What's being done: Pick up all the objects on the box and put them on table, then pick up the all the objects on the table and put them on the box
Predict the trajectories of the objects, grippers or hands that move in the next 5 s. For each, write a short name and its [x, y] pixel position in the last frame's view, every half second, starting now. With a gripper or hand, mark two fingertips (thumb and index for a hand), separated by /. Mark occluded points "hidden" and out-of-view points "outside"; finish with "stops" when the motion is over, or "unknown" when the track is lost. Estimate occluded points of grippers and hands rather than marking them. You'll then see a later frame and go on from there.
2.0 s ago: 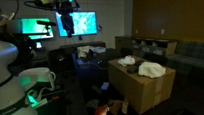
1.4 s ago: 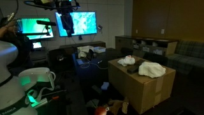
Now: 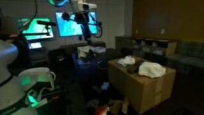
white towel: [152, 70] [152, 70] [152, 70] [152, 70] [152, 70] [153, 70] [153, 71] [154, 73] [155, 73] [154, 73] [156, 71]
human hand: [27, 26]/[29, 24] [33, 27]/[36, 26] [36, 31]/[39, 30] [37, 34]/[40, 35] [38, 36]/[41, 36] [38, 37]/[41, 37] [39, 38]/[42, 38] [39, 40]/[42, 41] [37, 39]/[40, 39] outside outside
gripper: [91, 44]/[87, 41] [111, 47]/[105, 45] [125, 50]/[117, 49] [137, 57]/[128, 56] [143, 61]/[133, 60] [147, 65]/[136, 64] [151, 67]/[140, 65] [155, 70]/[143, 69] [154, 73]/[147, 72] [153, 71]/[150, 71] [155, 68]/[152, 68]

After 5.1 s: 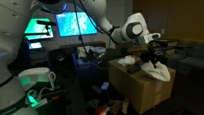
white towel: [157, 71] [149, 80] [133, 98] [122, 107] [121, 109] [120, 113] stops
gripper: [156, 68]/[152, 68] [151, 73]/[148, 73] [131, 93]/[129, 91] [122, 104]/[121, 102] [122, 109]/[120, 106] [127, 111]/[122, 105] [128, 109]/[120, 99] [115, 97]/[109, 89] [111, 96]/[105, 89] [112, 99]/[106, 92] [114, 102]/[109, 95]

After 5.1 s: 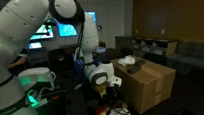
brown plush toy: [117, 106] [117, 106] [117, 106] [117, 106] [115, 103] [113, 100] [110, 97] [112, 88] [114, 78] [124, 69] [135, 65]
human hand: [25, 57]/[27, 57] [25, 58]/[27, 58] [24, 57]/[27, 58] [23, 55]/[26, 56] outside outside outside outside [24, 32]/[27, 32] [31, 31]/[34, 31] [39, 32]/[42, 33]
gripper: [115, 103]/[109, 95] [118, 106]/[112, 98] [119, 107]/[113, 100] [117, 106]/[115, 103] [116, 104]/[115, 103] [112, 101]/[111, 99] [111, 95]/[109, 94] [110, 87]/[109, 86] [113, 76]/[112, 75] [123, 67]/[122, 67] [136, 62]/[134, 61]

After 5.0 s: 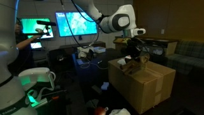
brown plush toy: [135, 65] [145, 65] [153, 67] [153, 68] stops
human hand: [39, 32]/[42, 33] [46, 35]/[49, 36] [49, 36]/[52, 37] outside outside outside outside outside [30, 38]/[33, 38] [32, 39]/[35, 39] [34, 40]/[36, 40]
gripper: [136, 62]/[134, 61] [147, 62]/[145, 62] [154, 65]/[153, 64] [157, 65]/[153, 65] [160, 60]/[150, 60] [157, 58]/[146, 57] [149, 61]/[139, 59] [141, 66]/[132, 63] [137, 70]/[128, 67] stops

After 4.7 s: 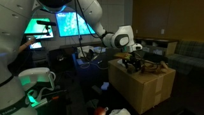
dark rectangular block: [134, 69] [134, 69] [134, 69] [132, 68] [130, 67] [126, 69] [117, 77] [108, 85] [109, 92] [112, 96] [112, 99]
human hand: [32, 39]/[35, 40] [34, 40]/[37, 41] [35, 40]/[38, 41] [34, 39]/[37, 40] outside outside outside [25, 51]/[28, 52] [28, 53]/[30, 54] [28, 54]/[31, 55] [24, 51]/[27, 52]
gripper: [137, 71]/[128, 69] [137, 72]/[128, 69] [137, 73]/[127, 71] [135, 72]/[130, 71] [135, 71]/[129, 70] [129, 72]/[123, 71] [117, 79]/[111, 77] [106, 88]/[101, 85] [107, 95]/[103, 92] [112, 98]/[107, 95] [116, 99]/[109, 94]

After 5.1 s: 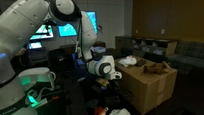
gripper: [116, 99]/[109, 94] [113, 102]/[107, 97] [105, 104]/[100, 97] [98, 104]/[96, 96] [97, 106]/[95, 98] [97, 108]/[95, 99] [97, 112]/[95, 103] [98, 114]/[96, 104] outside/[98, 106] outside/[100, 108] [101, 113]/[100, 110]

